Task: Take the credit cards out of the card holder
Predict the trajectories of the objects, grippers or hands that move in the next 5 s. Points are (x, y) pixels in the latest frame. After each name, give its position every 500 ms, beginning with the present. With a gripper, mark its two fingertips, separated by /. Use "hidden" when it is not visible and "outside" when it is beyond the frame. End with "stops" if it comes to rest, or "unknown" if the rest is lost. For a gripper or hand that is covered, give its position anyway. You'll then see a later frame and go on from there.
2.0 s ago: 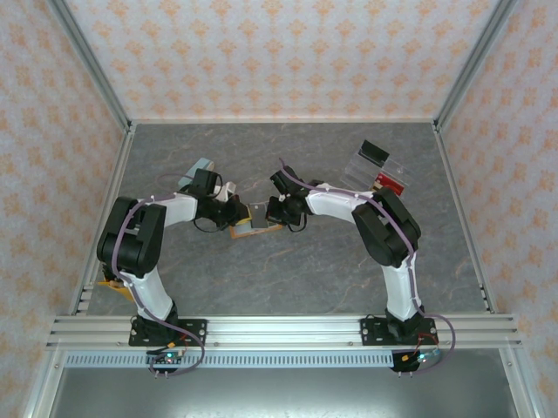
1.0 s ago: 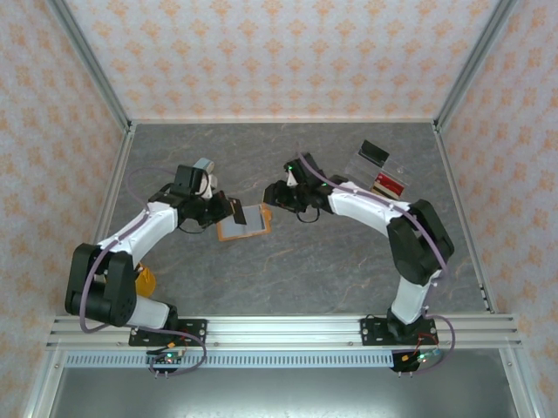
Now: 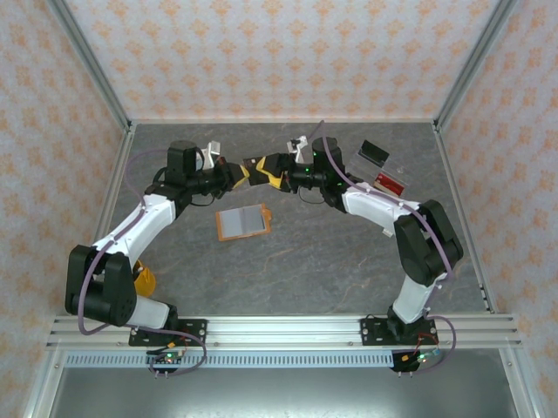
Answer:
black credit card with gold print: (255, 171) (256, 169) (298, 160) (339, 150) (372, 143) (372, 147) (372, 149) (372, 151) (373, 153) hidden (373, 153)
robot's left gripper: (248, 175)/(248, 174) (248, 174)/(248, 174) (207, 188)/(231, 177) (180, 194)/(212, 185) (182, 197)/(212, 186) (185, 199)/(214, 188) (185, 199)/(215, 188) (186, 199)/(215, 188) (187, 199)/(216, 188) (195, 200)/(222, 189) (209, 215)/(230, 202)
robot's right gripper: (257, 168)/(262, 176) (261, 172)/(262, 173) (286, 172)/(286, 172) (346, 146)/(346, 146) (377, 140)/(377, 140) (378, 149)/(378, 149) (379, 149)/(379, 149) (378, 152)/(379, 151) (377, 148)/(382, 145) (348, 161)/(355, 159) (278, 200)/(285, 200)

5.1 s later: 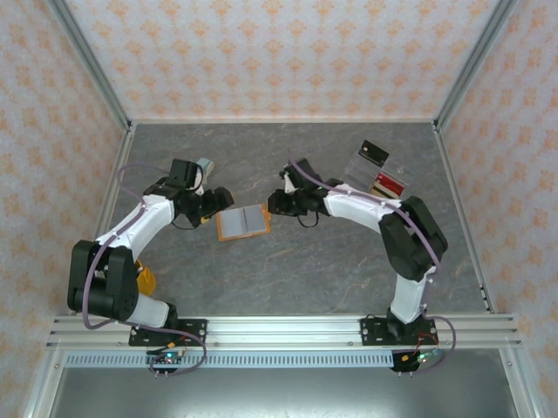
robot's left gripper: (211, 216)/(230, 204) (217, 221)/(228, 215) (221, 224)/(227, 221) (222, 225)/(226, 222) (223, 225)/(226, 223) (218, 219)/(221, 217) (232, 214)/(235, 212) (238, 211)/(239, 210) (234, 213)/(235, 213) (231, 213)/(232, 212) (220, 209)/(223, 208)
robot's right gripper: (270, 207)/(277, 208) (260, 216)/(266, 218) (259, 217)/(265, 218) (257, 218)/(263, 219) (250, 218)/(257, 220) (244, 219)/(250, 221) (244, 221)/(247, 222) (245, 222)/(245, 222) (247, 219)/(252, 221) (244, 219)/(251, 222) (236, 219)/(242, 222)

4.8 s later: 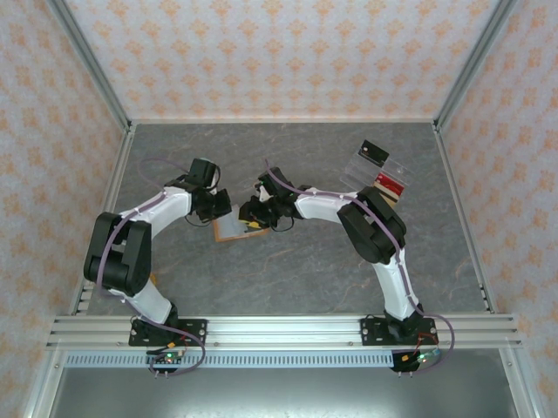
robot's left gripper: (226, 211)/(228, 211) (207, 206)/(215, 202) (198, 207)/(213, 199) (206, 210)/(217, 204) (232, 217)/(236, 214) (239, 221)/(242, 220) stops
robot's right gripper: (240, 220)/(247, 223) (232, 219)/(238, 223) (222, 216)/(229, 221) (230, 216)/(236, 218) (254, 221)/(256, 221) (259, 220)/(260, 221) stops

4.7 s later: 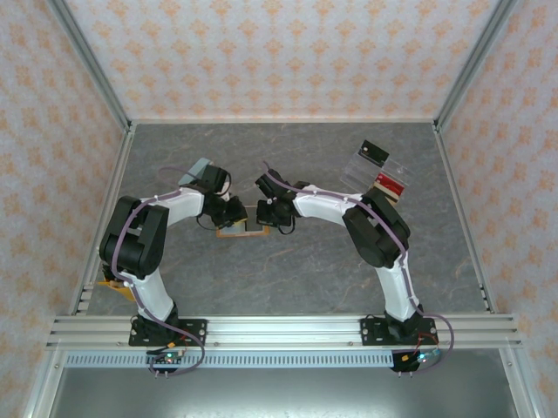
plain black credit card: (254, 219) (252, 218) (251, 218) (252, 218) (252, 219) (252, 219) (251, 219) (248, 219) (242, 219) (231, 218) (235, 206)
robot's left gripper: (243, 220)/(246, 219) (243, 220)/(246, 218) (243, 220)/(246, 218) (243, 219)/(246, 218) (244, 220)/(245, 219) (244, 219)/(245, 218) (243, 220)/(243, 220) (241, 223)/(241, 222) (235, 221)/(236, 220) (222, 225)/(223, 224) (230, 204)/(230, 203)
robot's right gripper: (263, 222)/(264, 222) (262, 222)/(263, 222) (261, 222)/(261, 222) (261, 222)/(262, 222) (262, 222)/(262, 222) (263, 221)/(263, 221) (263, 220)/(263, 220) (263, 220)/(263, 220) (264, 217)/(264, 217) (265, 216)/(267, 216) (252, 195)/(263, 201)

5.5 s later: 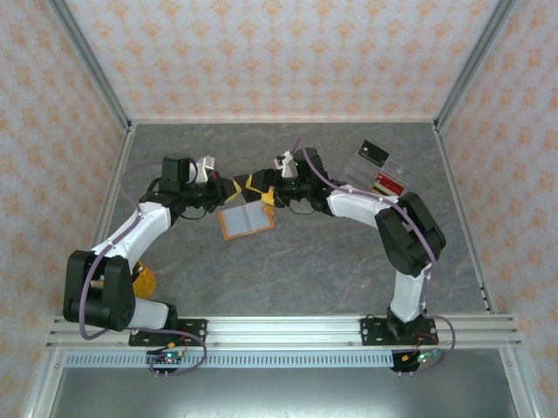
plain black credit card: (247, 187) (246, 184) (274, 178) (310, 166) (345, 155) (374, 146) (374, 149) (374, 151) (375, 151) hidden (375, 151)
robot's left gripper: (240, 190)/(240, 190) (238, 188)/(239, 187) (213, 203)/(227, 193) (187, 210)/(215, 197) (186, 208)/(215, 196) (187, 209)/(215, 196) (192, 210)/(219, 197) (195, 210)/(222, 196) (199, 208)/(224, 194) (217, 222)/(238, 211) (221, 223)/(234, 216)
robot's right gripper: (247, 186)/(257, 196) (250, 187)/(253, 190) (278, 180)/(278, 180) (349, 139)/(349, 139) (380, 141)/(380, 141) (378, 144)/(378, 144) (379, 147)/(379, 147) (376, 150)/(379, 147) (378, 138)/(383, 134) (331, 162)/(337, 164) (274, 211)/(283, 211)

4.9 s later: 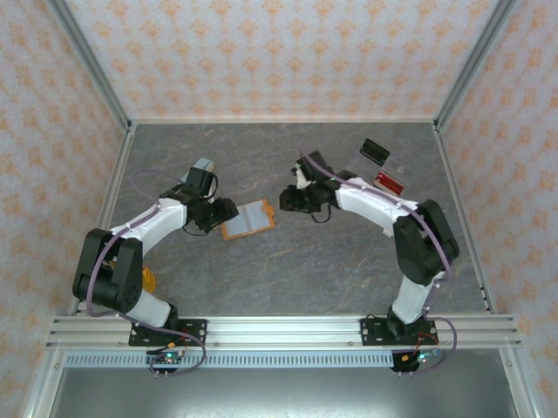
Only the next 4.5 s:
robot's left gripper: (220, 223)/(234, 215) (223, 225)/(232, 219) (224, 226)/(233, 222) (230, 226)/(234, 223) (238, 220)/(239, 220) (250, 215)/(255, 212) (256, 212)/(264, 206) (225, 215)/(233, 210) (225, 226)/(232, 221) (229, 224)/(235, 220)
robot's right gripper: (283, 205)/(292, 206) (262, 217)/(270, 218) (263, 219)/(270, 220) (263, 219)/(270, 220) (263, 219)/(270, 220) (269, 220)/(275, 221) (270, 210)/(278, 212) (261, 217)/(268, 217) stops

